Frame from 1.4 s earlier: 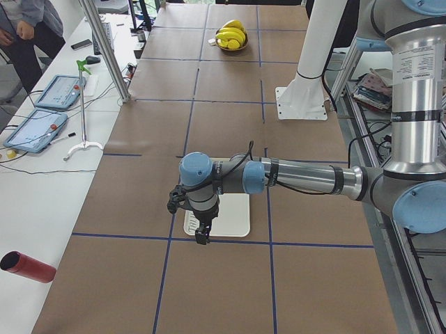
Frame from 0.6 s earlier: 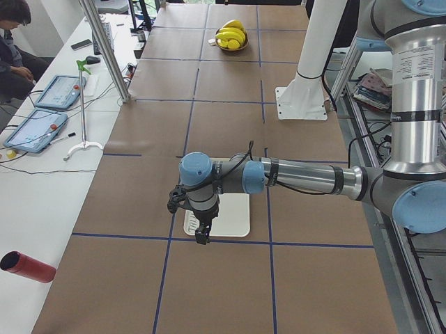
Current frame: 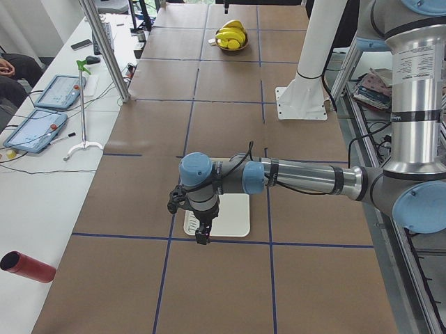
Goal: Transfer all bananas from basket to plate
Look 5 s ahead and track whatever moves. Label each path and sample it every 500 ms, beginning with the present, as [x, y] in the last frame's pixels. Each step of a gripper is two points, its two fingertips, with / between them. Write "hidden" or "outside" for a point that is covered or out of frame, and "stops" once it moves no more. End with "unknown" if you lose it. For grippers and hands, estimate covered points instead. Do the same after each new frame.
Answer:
yellow banana: [233, 25] [233, 25] [233, 25] [233, 25] [229, 18] [226, 10] [218, 19] [216, 33] [218, 49] [220, 65] [220, 71]
robot's left gripper: [207, 241]/[215, 218] [207, 241]/[215, 218] [208, 242]/[215, 218] [208, 242]/[216, 218] [208, 241]/[215, 218] [209, 238]/[217, 215] [186, 213]/[198, 192] [183, 177]/[190, 156] [191, 140]/[193, 120] [198, 109]/[195, 91] [207, 86]/[198, 71]
robot's right gripper: [226, 16]/[225, 10] [232, 24]/[232, 17] [236, 28]/[235, 21] [235, 29]/[235, 25] [234, 23]/[233, 20] [231, 12]/[231, 10] [223, 17]/[223, 16] [218, 34]/[218, 33] [220, 53]/[220, 53] [224, 70]/[224, 71] [224, 73]/[225, 75]

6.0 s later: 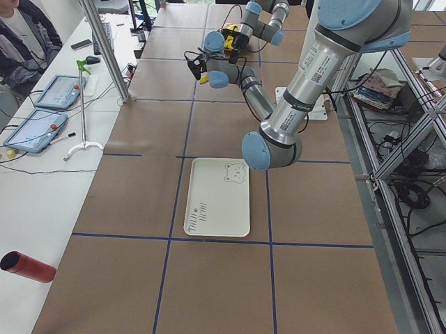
yellow banana: [217, 75] [216, 75] [213, 79] [208, 105] [204, 138] [205, 172] [207, 206] [208, 216] stops
robot's left gripper: [211, 83]/[204, 71] [209, 80]/[206, 75] [206, 81]/[203, 76] [198, 103]/[195, 97] [193, 141]/[190, 135] [197, 184]/[195, 178] [195, 212]/[193, 206] [195, 223]/[192, 216] [199, 227]/[195, 213] [195, 219]/[193, 198] [188, 209]/[187, 187]
robot's right gripper: [226, 75]/[227, 76] [227, 75]/[227, 76] [225, 71]/[226, 74] [216, 69]/[219, 70] [211, 66]/[214, 62] [208, 52]/[209, 45] [208, 43]/[207, 34] [209, 42]/[207, 33] [209, 42]/[208, 33] [217, 38]/[216, 29] [227, 35]/[226, 27]

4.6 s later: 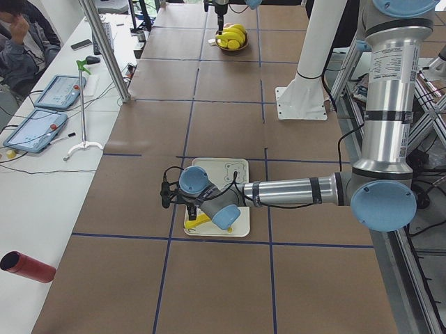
yellow banana: [231, 37] [231, 37] [231, 37] [231, 37] [231, 35] [233, 31] [226, 39] [221, 52] [218, 71] [218, 78] [218, 81]
robot's left gripper: [192, 215]/[191, 193] [188, 209]/[187, 187] [187, 208]/[187, 186] [187, 208]/[187, 187] [187, 208]/[187, 187] [187, 208]/[186, 186] [182, 190]/[180, 169] [185, 148]/[180, 130] [195, 110]/[189, 93] [205, 92]/[200, 76] [213, 87]/[208, 71]
robot's right gripper: [219, 37]/[219, 28] [228, 36]/[227, 28] [233, 41]/[232, 33] [234, 42]/[233, 36] [234, 40]/[233, 37] [236, 33]/[235, 30] [230, 38]/[230, 35] [221, 57]/[221, 55] [220, 76]/[220, 76] [220, 84]/[220, 84] [220, 84]/[220, 84]

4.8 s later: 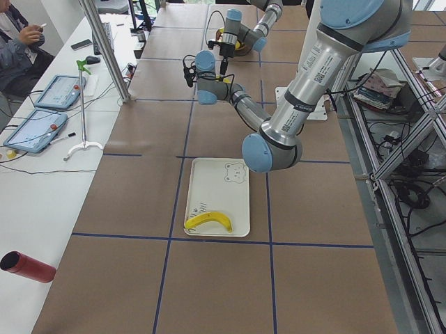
yellow banana: [218, 81] [218, 81] [218, 81] [218, 82] [218, 82] [218, 82] [214, 87] [203, 105] [197, 134] [206, 167] [208, 183]
robot's left gripper: [209, 90]/[205, 73] [214, 87]/[210, 70] [214, 88]/[210, 72] [213, 86]/[211, 76] [213, 85]/[211, 77] [212, 83]/[210, 77] [207, 88]/[205, 82] [193, 111]/[190, 104] [185, 139]/[181, 133] [199, 181]/[195, 175] [206, 200]/[202, 194]
robot's right gripper: [220, 84]/[220, 84] [220, 84]/[220, 84] [221, 84]/[221, 84] [221, 84]/[221, 84] [221, 84]/[221, 84] [221, 82]/[221, 82] [220, 81]/[221, 81] [217, 79]/[219, 77] [211, 68]/[214, 62] [207, 55]/[208, 47] [206, 49]/[206, 42]

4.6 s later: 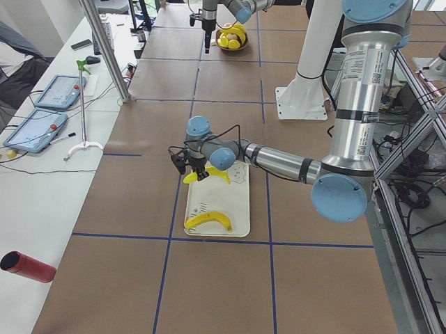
yellow banana: [208, 174] [208, 186] [209, 198] [210, 205] stops
robot's left gripper: [203, 187]/[199, 182] [206, 202]/[202, 196] [203, 209]/[199, 203] [200, 213]/[193, 201] [196, 204]/[190, 186] [194, 186]/[190, 167] [193, 183]/[189, 164] stops
robot's right gripper: [206, 52]/[207, 44] [206, 49]/[206, 42] [206, 49]/[206, 42] [206, 49]/[206, 42] [207, 45]/[207, 37] [220, 35]/[219, 26] [230, 31]/[230, 22] [235, 35]/[237, 27] [237, 37]/[239, 29] [238, 38]/[239, 30] [237, 39]/[239, 33]

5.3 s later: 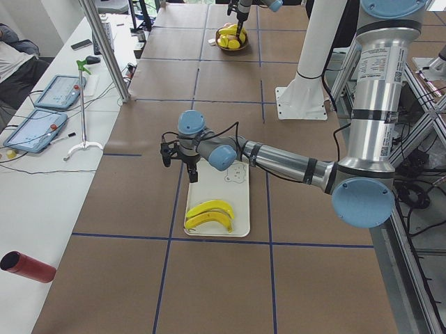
yellow banana: [233, 33] [232, 28] [228, 27] [220, 37] [216, 48] [215, 60] [215, 71] [214, 72] stops
robot's left gripper: [192, 181]/[188, 162] [192, 180]/[189, 161] [194, 175]/[190, 156] [195, 149]/[192, 132] [200, 116]/[198, 99] [202, 98]/[201, 81] [205, 89]/[202, 72] [206, 83]/[203, 67] [207, 84]/[203, 68] [208, 82]/[205, 72] [207, 80]/[205, 74]
robot's right gripper: [237, 39]/[238, 34] [237, 35]/[237, 32] [233, 27]/[234, 26] [222, 39]/[222, 38] [221, 55]/[221, 54] [219, 68]/[218, 68] [219, 75]/[219, 75] [220, 78]/[220, 78] stops

